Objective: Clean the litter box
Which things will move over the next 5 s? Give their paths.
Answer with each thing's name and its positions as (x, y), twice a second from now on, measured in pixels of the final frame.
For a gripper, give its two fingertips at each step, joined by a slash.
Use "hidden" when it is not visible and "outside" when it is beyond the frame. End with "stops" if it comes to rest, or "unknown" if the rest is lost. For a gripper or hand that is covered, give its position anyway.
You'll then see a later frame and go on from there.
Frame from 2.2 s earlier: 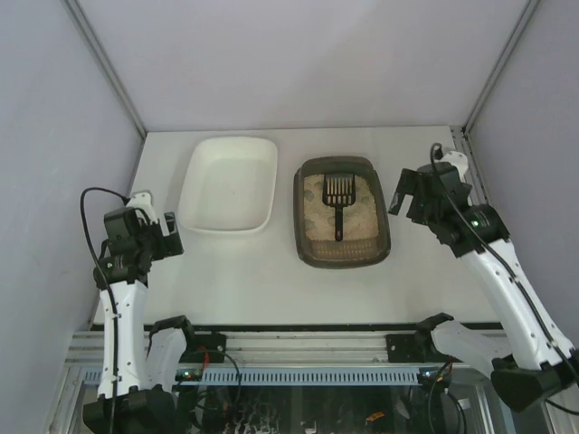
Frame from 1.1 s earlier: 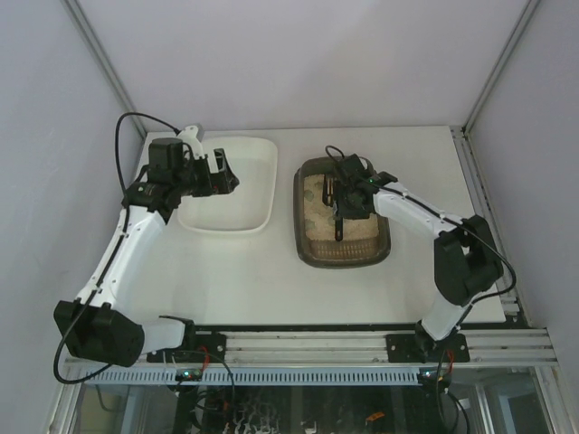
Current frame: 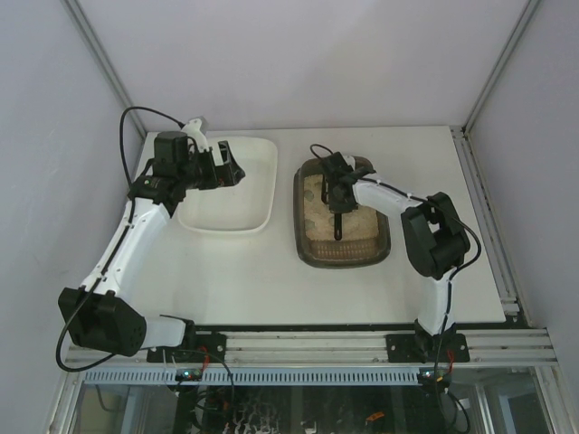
black slotted litter scoop: (338, 200) (336, 191) (313, 204) (305, 207) (303, 205) (304, 197) (319, 188) (350, 196) (355, 207) (352, 211) (347, 212)
robot's left gripper: (215, 176)/(243, 173) (224, 166)/(251, 167) (278, 171)/(299, 181) (283, 183)/(303, 191) (303, 190)/(303, 190) (303, 180)/(303, 180) (295, 180)/(306, 181) (264, 163)/(283, 162) (235, 185)/(257, 169) (245, 203)/(267, 183) (264, 219)/(289, 204)
robot's right gripper: (338, 212)/(340, 212) (339, 196)/(342, 196) (318, 217)/(322, 217) (311, 221)/(314, 220) (307, 224)/(311, 223) (306, 238)/(312, 238) (302, 236)/(305, 236) (340, 240)/(343, 241) (349, 246)/(352, 246) (354, 249)/(358, 250) (348, 255)/(351, 256)

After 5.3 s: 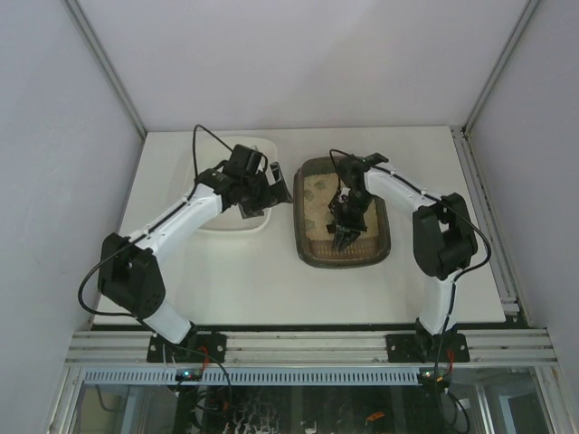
black slotted litter scoop: (344, 213) (343, 210) (348, 211) (345, 207) (347, 198) (350, 198) (348, 201) (344, 199) (341, 196) (329, 183) (289, 146)
gray-green litter clump: hidden hidden (335, 209) (332, 200) (337, 198) (342, 200) (337, 199) (334, 197) (333, 196) (322, 187) (282, 154)
robot's left gripper: (264, 212)/(292, 201) (207, 204)/(237, 197) (173, 232)/(206, 231) (168, 238)/(200, 241) (171, 238)/(203, 241) (169, 237)/(202, 240) (169, 236)/(201, 239) (168, 236)/(201, 238) (162, 238)/(194, 237) (164, 239)/(196, 237) (163, 234)/(187, 225)
robot's right gripper: (335, 252)/(338, 252) (332, 247)/(335, 248) (337, 254)/(340, 256) (325, 240)/(327, 241) (328, 235)/(328, 236) (327, 237)/(327, 238) (333, 230)/(333, 231) (326, 238)/(326, 240) (322, 228)/(322, 230) (325, 224)/(326, 225) (284, 188)/(287, 188)

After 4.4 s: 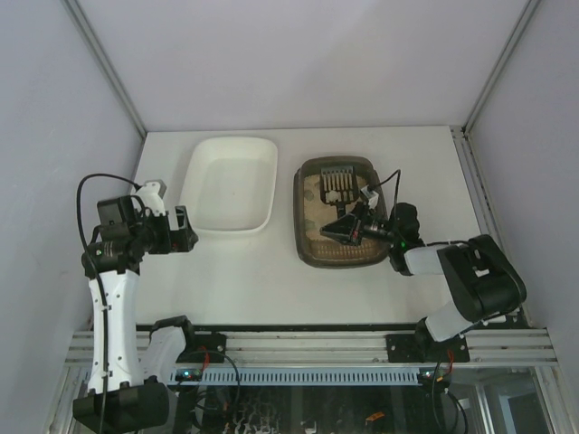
black slotted litter scoop: (339, 193) (299, 156) (258, 167) (242, 179) (322, 178) (352, 198) (337, 200) (327, 194) (320, 193) (316, 202) (314, 207)
gray-green litter clump: (333, 195) (293, 163) hidden hidden (257, 222) stops
gray-green litter clump: (308, 194) (308, 194) hidden (308, 194) (308, 194) (308, 194) (308, 194) (308, 194) (307, 195) (304, 200) (301, 206)
robot's left gripper: (164, 238)/(196, 237) (162, 238)/(188, 230) (161, 238)/(182, 224) (146, 238)/(171, 223) (193, 199)/(221, 197) (267, 204)/(292, 191) (286, 207)/(306, 187) (294, 204)/(312, 183) (295, 201)/(311, 179) stops
robot's right gripper: (322, 228)/(322, 229) (300, 195)/(301, 195) (261, 205)/(264, 204) (273, 212)/(275, 209) (324, 220)/(327, 219) (351, 249)/(354, 249) (331, 235)/(333, 236) (321, 229)/(324, 230) (316, 229)/(318, 229) (311, 238)/(314, 238) (313, 248)/(315, 249)

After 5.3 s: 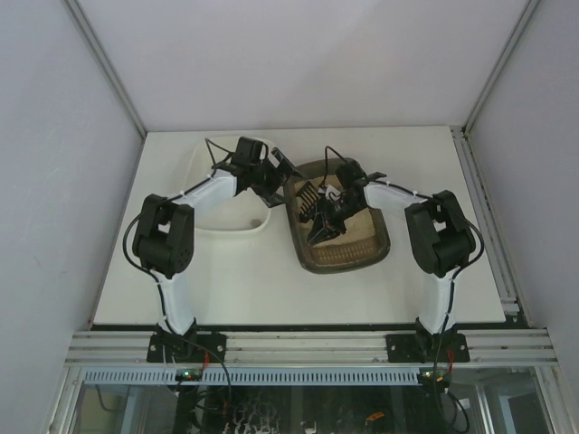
black slotted litter scoop: (313, 206) (320, 210) (337, 212) (355, 216) (356, 212) (351, 210) (353, 206) (346, 205) (322, 187) (288, 164) (281, 181)
gray-green litter clump: (299, 203) (306, 205) (322, 206) (344, 207) (347, 201) (343, 200) (344, 203) (340, 203) (321, 180) (300, 146) hidden
robot's left gripper: (290, 200)/(307, 178) (289, 200)/(305, 178) (257, 179)/(278, 163) (179, 229)/(210, 227) (151, 241)/(188, 241) (150, 245)/(185, 244) (149, 249)/(182, 245) (151, 248)/(184, 245) (150, 249)/(183, 245) (146, 250)/(179, 245) (145, 250)/(178, 245)
robot's right gripper: (306, 244)/(308, 245) (318, 244)/(319, 246) (330, 253)/(332, 254) (338, 253)/(339, 253) (334, 251)/(334, 252) (337, 245)/(337, 246) (330, 243)/(330, 244) (330, 240)/(330, 241) (312, 232)/(313, 233) (276, 205)/(279, 206) (281, 221)/(284, 220)

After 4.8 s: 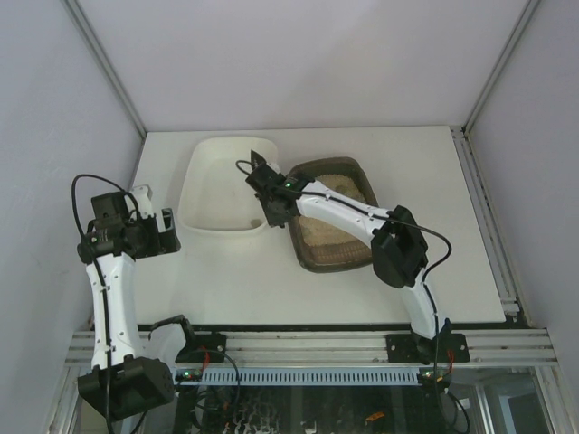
black slotted litter scoop: (265, 184) (306, 178) (339, 181) (342, 197) (328, 188) (323, 190) (320, 191) (315, 194) (313, 197) (315, 200) (326, 205)
gray-green litter clump: hidden hidden (308, 190) (308, 190) (308, 190) (307, 190) (305, 191) (301, 193) (298, 196) (302, 199) (310, 202)
robot's left gripper: (146, 250)/(178, 245) (148, 250)/(180, 245) (205, 197)/(234, 203) (266, 192)/(291, 181) (280, 199)/(300, 181) (289, 191)/(306, 170) (288, 191)/(305, 170) (287, 190)/(302, 169) (284, 190)/(298, 168) (283, 193)/(298, 171) (289, 180)/(302, 158)
robot's right gripper: (278, 221)/(281, 220) (285, 218)/(288, 216) (336, 228)/(339, 228) (336, 234)/(339, 235) (323, 222)/(325, 223) (318, 227)/(321, 227) (315, 230)/(318, 230) (308, 232)/(311, 232) (304, 232)/(306, 233) (307, 233)/(309, 235) (315, 236)/(317, 237)

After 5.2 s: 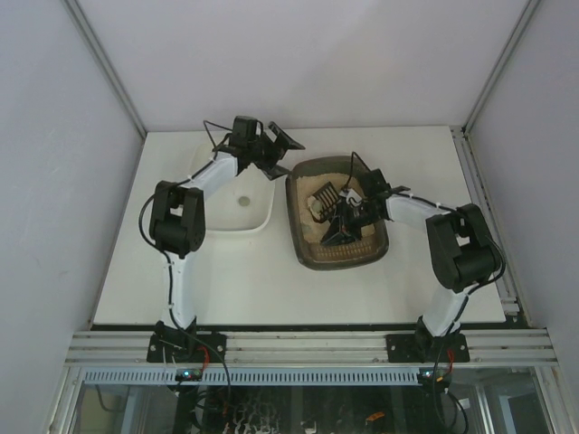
black slotted litter scoop: (329, 207) (335, 205) (337, 201) (346, 197) (345, 199) (342, 201) (337, 199) (337, 198) (344, 196) (341, 190) (312, 181)
gray-green litter clump: (313, 203) (321, 198) (326, 190) (346, 194) (351, 200) (334, 200) (331, 201) (331, 200) (337, 199) (337, 191) (301, 189)
robot's left gripper: (291, 171)/(304, 149) (259, 168)/(279, 150) (184, 224)/(216, 223) (153, 238)/(190, 238) (153, 242)/(188, 242) (156, 242)/(191, 243) (156, 242)/(191, 243) (157, 242)/(191, 243) (158, 242)/(192, 243) (175, 233)/(205, 233) (173, 221)/(203, 219)
robot's right gripper: (322, 243)/(324, 244) (326, 244)/(327, 246) (322, 236)/(322, 237) (330, 229)/(330, 230) (329, 234)/(328, 235) (328, 234)/(328, 235) (318, 231)/(318, 232) (316, 233)/(317, 235) (324, 233)/(325, 235) (330, 223)/(330, 224) (302, 228)/(303, 230)

